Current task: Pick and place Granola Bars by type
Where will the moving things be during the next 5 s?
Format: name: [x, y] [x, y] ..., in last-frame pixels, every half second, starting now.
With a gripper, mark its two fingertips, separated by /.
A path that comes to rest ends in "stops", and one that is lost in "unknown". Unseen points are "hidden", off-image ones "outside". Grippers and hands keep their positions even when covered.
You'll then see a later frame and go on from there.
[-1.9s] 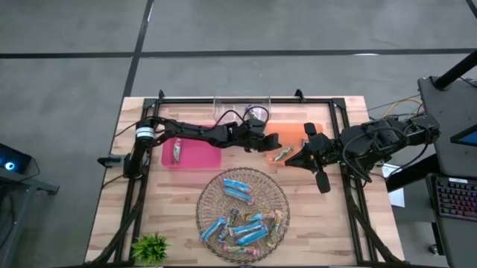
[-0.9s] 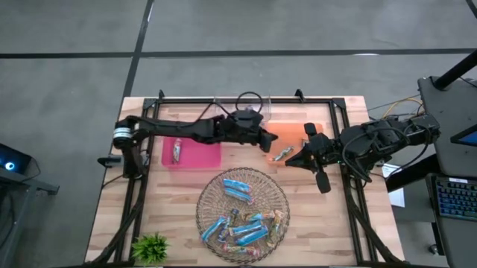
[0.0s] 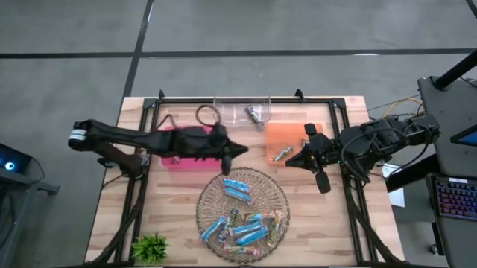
robot's left gripper: [247, 150]/[247, 150] [219, 150]/[219, 150] [215, 153]/[215, 153] stops
robot's right gripper: [286, 164]/[286, 164] [286, 165]/[286, 165] [284, 186]/[284, 186] [287, 205]/[287, 205] [292, 208]/[292, 207] [296, 212]/[291, 202] [299, 214]/[291, 198] [301, 212]/[293, 198] [293, 218]/[284, 204] [291, 223]/[282, 211] [295, 222]/[285, 212]

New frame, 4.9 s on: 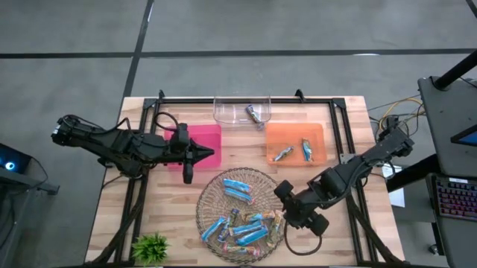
robot's right gripper: [294, 223]/[284, 212] [295, 222]/[284, 213] [293, 223]/[281, 215] [290, 225]/[279, 217] [285, 228]/[274, 220] [283, 233]/[272, 225] [283, 233]/[273, 224] [283, 232]/[273, 223] [281, 225]/[272, 217] [281, 224]/[274, 217] [280, 221]/[277, 219]

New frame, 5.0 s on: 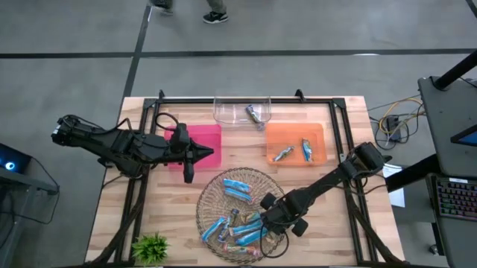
green and tan granola bar: [274, 228] [273, 228] [271, 227] [270, 220] [274, 197] [277, 164] [286, 144] [295, 138] [301, 137] stops
robot's right gripper: [280, 221]/[277, 219] [280, 221]/[278, 219] [277, 222]/[275, 220] [279, 219]/[277, 216] [281, 199]/[280, 196] [283, 166]/[283, 163] [294, 148]/[294, 146] [295, 145]/[297, 143] [303, 145]/[305, 144] [304, 145]/[306, 145] [300, 144]/[302, 144]

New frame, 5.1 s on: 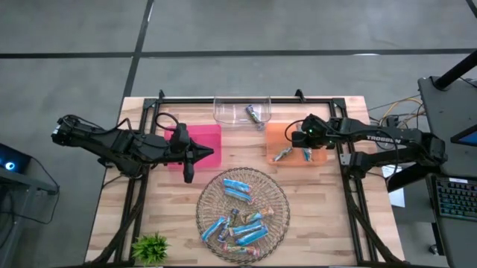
green and tan granola bar: [301, 138] [301, 140] [297, 148] stops
robot's left gripper: [213, 151]/[213, 151] [213, 151]/[213, 151] [213, 151]/[213, 151] [213, 151]/[213, 151] [213, 151]/[213, 151] [213, 151]/[213, 151] [213, 151]/[213, 151] [213, 151]/[213, 151] [213, 151]/[213, 151] [215, 149]/[216, 154] [221, 149]/[223, 163]
robot's right gripper: [300, 144]/[302, 145] [300, 146]/[303, 146] [297, 148]/[303, 148] [298, 147]/[301, 148] [299, 147]/[299, 147] [295, 144]/[295, 144] [285, 144]/[285, 144] [285, 158]/[285, 158] [288, 172]/[288, 172] stops

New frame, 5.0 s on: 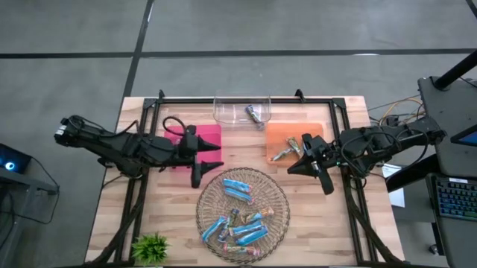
robot's left gripper: [221, 149]/[223, 163] [229, 163]/[230, 177] [230, 172]/[229, 186] [234, 179]/[233, 192] [236, 183]/[233, 196] [230, 185]/[227, 197] [232, 187]/[229, 199] [232, 190]/[228, 201] [232, 190]/[229, 200] [231, 193]/[230, 197] [231, 193]/[230, 197]

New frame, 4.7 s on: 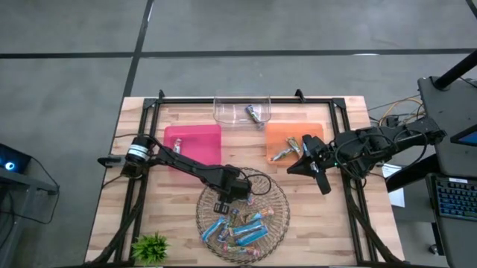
blue granola bar with pink end: [239, 196] [241, 194] [243, 192] [243, 186] [242, 182] [239, 174] [227, 157] hidden hidden hidden hidden
robot's left gripper: [231, 193]/[230, 197] [233, 193]/[232, 196] [234, 189]/[233, 192] [231, 183]/[230, 186] [232, 178]/[231, 182] [229, 172]/[228, 175] [217, 155]/[217, 159] [196, 150]/[198, 153] [188, 149]/[191, 151] [189, 137]/[192, 138] [189, 148]/[192, 147]

